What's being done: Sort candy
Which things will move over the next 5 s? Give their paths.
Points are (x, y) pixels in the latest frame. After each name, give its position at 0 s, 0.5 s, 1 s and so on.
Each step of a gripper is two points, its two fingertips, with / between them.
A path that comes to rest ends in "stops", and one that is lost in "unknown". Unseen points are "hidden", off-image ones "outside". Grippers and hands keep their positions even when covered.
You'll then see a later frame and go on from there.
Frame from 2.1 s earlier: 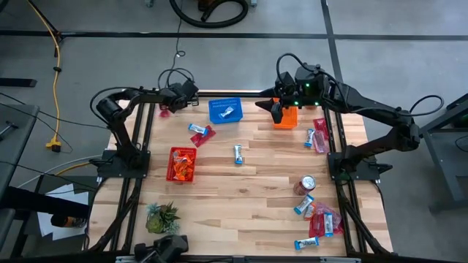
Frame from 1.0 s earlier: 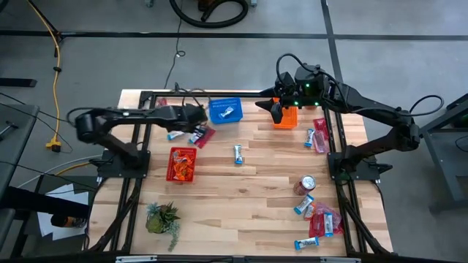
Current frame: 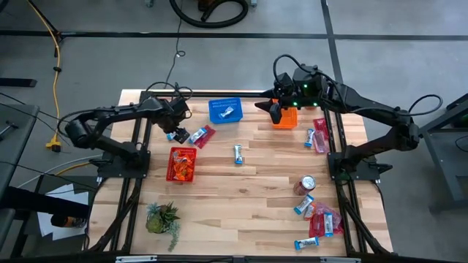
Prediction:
blue and white candy bar: (176, 134) (191, 113) (205, 93) (218, 80) (225, 98) (229, 109) (230, 110) stops
blue and white candy bar: (197, 135) (197, 135) (197, 135) (197, 135) (197, 135) (197, 135) (197, 135) (197, 135) (197, 135) (197, 135) (196, 110)
robot's left gripper: (172, 132)/(180, 138) (175, 135)/(180, 139) (200, 106)/(200, 106) (219, 71)/(219, 71) (228, 101)/(228, 101) (228, 108)/(230, 109) (224, 104)/(230, 108) (199, 125)/(206, 130) (189, 136)/(196, 141) (187, 138)/(191, 141) (189, 117)/(189, 117)

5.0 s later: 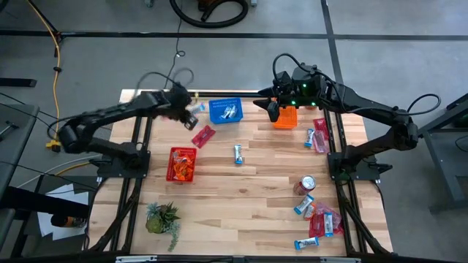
blue and white candy bar: (196, 110) (215, 93) (226, 88) (228, 108) stops
robot's left gripper: (189, 117)/(189, 117) (214, 96)/(214, 96) (218, 91)/(218, 92) (222, 114)/(222, 114) (220, 111)/(222, 115) (216, 96)/(222, 103) (211, 113)/(215, 120) (197, 102)/(201, 109) (185, 89)/(190, 96) (183, 86)/(189, 93) (182, 85)/(188, 92)
robot's right gripper: (254, 102)/(258, 94) (254, 102)/(258, 94) (254, 100)/(259, 92) (254, 100)/(259, 92) (254, 101)/(259, 92) (254, 101)/(259, 93) (257, 108)/(262, 101) (243, 130)/(251, 125) (238, 155)/(247, 151) (236, 158)/(245, 155) (235, 160)/(243, 156)

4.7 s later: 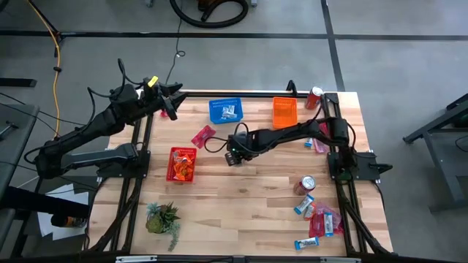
blue and white candy bar: hidden hidden hidden (276, 115) (240, 98) (223, 94) (227, 109) stops
robot's right gripper: (235, 160)/(244, 157) (241, 158)/(244, 156) (268, 130)/(268, 130) (277, 124)/(277, 124) (240, 105)/(240, 105) (228, 101)/(228, 101) (231, 112)/(231, 112) (229, 115)/(231, 112) (230, 105)/(236, 98) (250, 112)/(254, 103) (273, 119)/(278, 111)

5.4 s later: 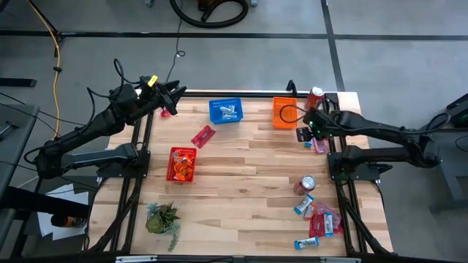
blue and white candy bar: (309, 138) (309, 138) hidden hidden (277, 101) (242, 102) (232, 114) (226, 114) (220, 110) (215, 107) (224, 107)
robot's left gripper: (179, 82)/(185, 87) (179, 82)/(185, 87) (179, 82)/(185, 87) (179, 82)/(185, 87) (179, 82)/(186, 87) (211, 97)/(213, 106) (226, 107)/(227, 117) (232, 113)/(232, 123) (229, 116)/(229, 116) (216, 103)/(216, 103) (225, 101)/(225, 101)
robot's right gripper: (303, 136)/(313, 135) (303, 141)/(312, 139) (306, 142)/(309, 141) (314, 123)/(314, 122) (289, 101)/(289, 101) (238, 110)/(238, 110) (231, 121)/(231, 121) (231, 124)/(231, 124) (236, 122)/(237, 116) (268, 114)/(273, 107) (268, 114)/(273, 107)

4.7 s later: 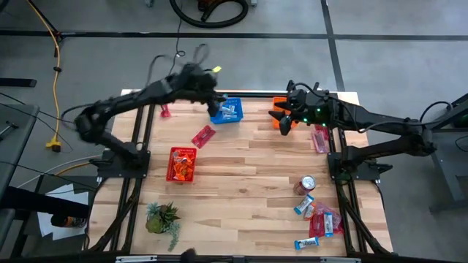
blue and white candy bar: (222, 101) (225, 110) (222, 110) stops
blue and white candy bar: (328, 224) (328, 224) (328, 224) (328, 224) (328, 224) (328, 224) (328, 224) (329, 224) (326, 218) (304, 186) (264, 148)
robot's left gripper: (224, 99)/(224, 99) (223, 107)/(223, 107) (221, 107)/(224, 109) (218, 94)/(225, 100) (221, 80)/(227, 88) (223, 82)/(228, 89) (223, 81)/(228, 89) (223, 81)/(228, 89) (221, 80)/(226, 88) (219, 72)/(223, 82) (238, 114)/(238, 123)
robot's right gripper: (269, 113)/(274, 105) (267, 115)/(272, 108) (266, 116)/(271, 109) (267, 114)/(273, 108) (282, 172)/(285, 168) (322, 223)/(332, 220) (327, 221)/(337, 218) (324, 221)/(333, 218) (330, 222)/(331, 221) (305, 175)/(305, 175) (262, 138)/(262, 138)

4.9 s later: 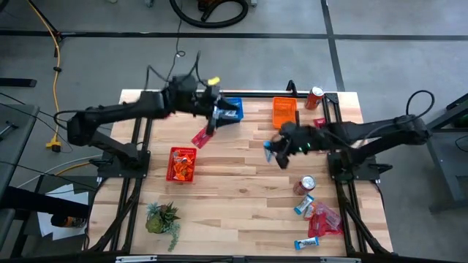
blue and white candy bar: (268, 151) (252, 135) (236, 118) (231, 114) (223, 110) (220, 96) (226, 101) (230, 109) stops
robot's left gripper: (239, 108)/(239, 119) (230, 110)/(232, 117) (233, 115)/(234, 125) (235, 118)/(235, 121) (217, 112)/(218, 113) (212, 92)/(212, 92) (221, 111)/(221, 111) (222, 113)/(225, 115) (218, 95)/(224, 99) (216, 87)/(221, 91) (214, 85)/(219, 90)
robot's right gripper: (267, 146)/(268, 146) (242, 113)/(242, 113) (234, 113)/(234, 112) (234, 114)/(234, 113) (248, 98)/(254, 89) (261, 91)/(270, 82) (261, 91)/(270, 83) (261, 92)/(270, 84) (265, 95)/(272, 87) (283, 176)/(288, 172) (306, 246)/(310, 237)

